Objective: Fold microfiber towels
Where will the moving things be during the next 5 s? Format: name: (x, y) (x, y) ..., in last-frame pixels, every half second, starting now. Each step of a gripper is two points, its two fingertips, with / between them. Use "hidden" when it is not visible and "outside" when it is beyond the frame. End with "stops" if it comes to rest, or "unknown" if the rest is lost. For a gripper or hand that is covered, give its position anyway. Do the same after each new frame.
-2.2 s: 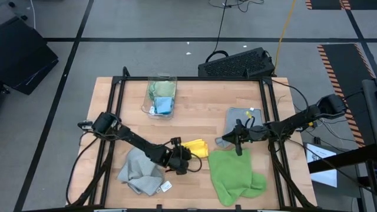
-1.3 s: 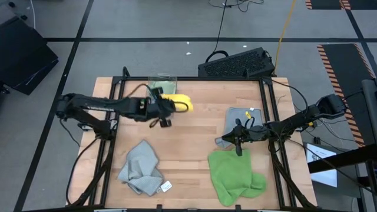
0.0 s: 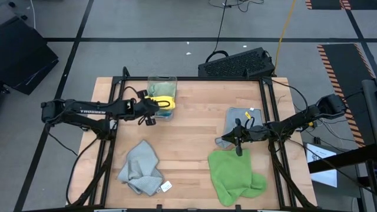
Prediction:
robot's left gripper: (155, 103)/(156, 107) (156, 104)/(157, 110) (164, 99)/(166, 104) (168, 108)/(170, 112) (165, 103)/(167, 107) (161, 107)/(162, 108) (161, 102)/(161, 102) (153, 134)/(155, 140) (140, 136)/(144, 144) (145, 138)/(147, 144) (160, 141)/(160, 141)
robot's right gripper: (221, 139)/(221, 137) (221, 139)/(221, 137) (221, 139)/(221, 137) (221, 138)/(221, 137) (221, 138)/(221, 137) (221, 138)/(221, 137) (222, 141)/(222, 140) (225, 150)/(225, 148) (225, 150)/(225, 149) (225, 150)/(225, 149) (223, 146)/(223, 144)

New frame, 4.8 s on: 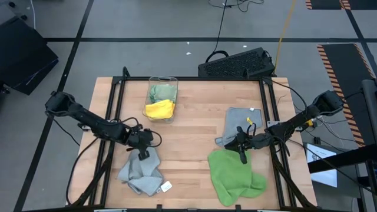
gray microfiber towel with white tag: (141, 170) (158, 162) (168, 160) (169, 160) (170, 159) (172, 159) (183, 154) (182, 154) (185, 153) (189, 149) (194, 144)
robot's left gripper: (151, 144)/(151, 144) (175, 139)/(175, 139) (194, 142)/(194, 142) (195, 141)/(195, 142) (195, 142)/(195, 142) (198, 142)/(198, 143) (193, 139)/(196, 148) (205, 140)/(206, 146) (204, 143)/(204, 143) (197, 126)/(197, 127) (194, 123)/(194, 123)
robot's right gripper: (225, 148)/(224, 147) (219, 147)/(219, 145) (205, 155)/(204, 147) (195, 152)/(196, 145) (194, 146)/(196, 139) (194, 143)/(194, 143) (204, 144)/(204, 144) (203, 146)/(203, 146) (207, 156)/(206, 152) (202, 164)/(203, 157) (206, 167)/(208, 160)

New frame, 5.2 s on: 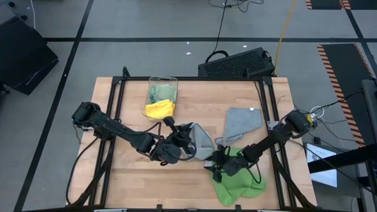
gray microfiber towel with white tag: (195, 143) (195, 142) (193, 139) (199, 143) (205, 156) (199, 159) (203, 160) (198, 165) (202, 164) (210, 161) (204, 163)
robot's left gripper: (194, 122)/(194, 123) (194, 123)/(194, 123) (194, 123)/(194, 124) (192, 134)/(193, 134) (177, 160)/(177, 161) (172, 159)/(172, 159) (168, 162)/(168, 163) (162, 186)/(162, 187) (173, 149)/(173, 149) (175, 153)/(175, 153) (165, 177)/(165, 177)
robot's right gripper: (204, 167)/(205, 160) (201, 159)/(204, 152) (201, 149)/(201, 149) (212, 156)/(212, 155) (236, 154)/(236, 154) (235, 140)/(235, 140) (238, 142)/(238, 142) (245, 171)/(245, 171) (236, 152)/(236, 152) (239, 150)/(239, 150) (247, 167)/(247, 167)

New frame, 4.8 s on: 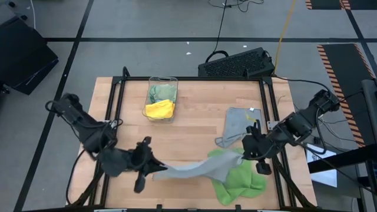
gray microfiber towel with white tag: (206, 167) (201, 158) (195, 148) (193, 145) (193, 145) (193, 143) (193, 145) (192, 148) stops
robot's left gripper: (168, 168)/(168, 168) (164, 167)/(164, 168) (156, 129)/(156, 129) (159, 134)/(159, 135) (154, 135)/(154, 135) (165, 115)/(165, 116) (159, 120)/(160, 121) (157, 130)/(157, 130) (156, 137)/(156, 137) stops
robot's right gripper: (243, 159)/(243, 158) (252, 167)/(252, 167) (236, 124)/(236, 124) (229, 127)/(229, 127) (227, 144)/(227, 144) (242, 132)/(242, 132) (234, 138)/(234, 137) (229, 150)/(229, 150) (228, 156)/(228, 156) stops

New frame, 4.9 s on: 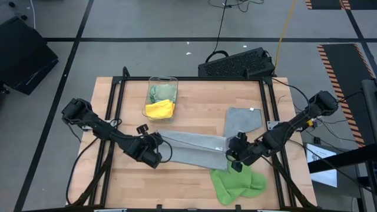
robot's left gripper: (157, 137)/(157, 138) (158, 134)/(159, 134) (163, 142)/(163, 143) (158, 139)/(158, 139) (161, 144)/(161, 144) (160, 146)/(160, 146) (159, 145)/(160, 148) (157, 148)/(158, 153) (153, 158)/(154, 163) (167, 150)/(168, 155) (163, 157)/(164, 161)
robot's right gripper: (226, 154)/(226, 154) (225, 151)/(225, 151) (231, 161)/(231, 161) (226, 160)/(226, 160) (227, 161)/(227, 160) (226, 164)/(226, 164) (226, 167)/(227, 164) (225, 166)/(226, 161) (222, 168)/(223, 162) (214, 162)/(214, 156) (204, 168)/(204, 161)

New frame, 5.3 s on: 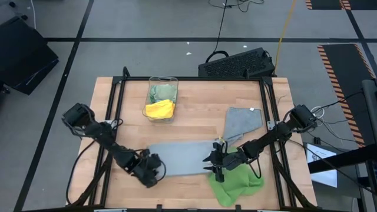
gray microfiber towel with white tag: (183, 158) (175, 163) stops
robot's left gripper: (153, 167)/(154, 172) (145, 155)/(147, 160) (140, 142)/(143, 151) (141, 146)/(143, 153) (142, 150)/(142, 151) (145, 152)/(145, 152) (147, 153)/(147, 153) (148, 152)/(148, 152) (148, 153)/(148, 153) (149, 153)/(149, 153) (146, 150)/(148, 157)
robot's right gripper: (203, 168)/(203, 162) (200, 162)/(200, 156) (200, 159)/(199, 152) (200, 160)/(199, 154) (193, 157)/(193, 151) (175, 148)/(174, 139) (155, 154)/(153, 145) (151, 153)/(149, 147) (152, 154)/(151, 148) (152, 153)/(152, 152) (154, 153)/(154, 153)

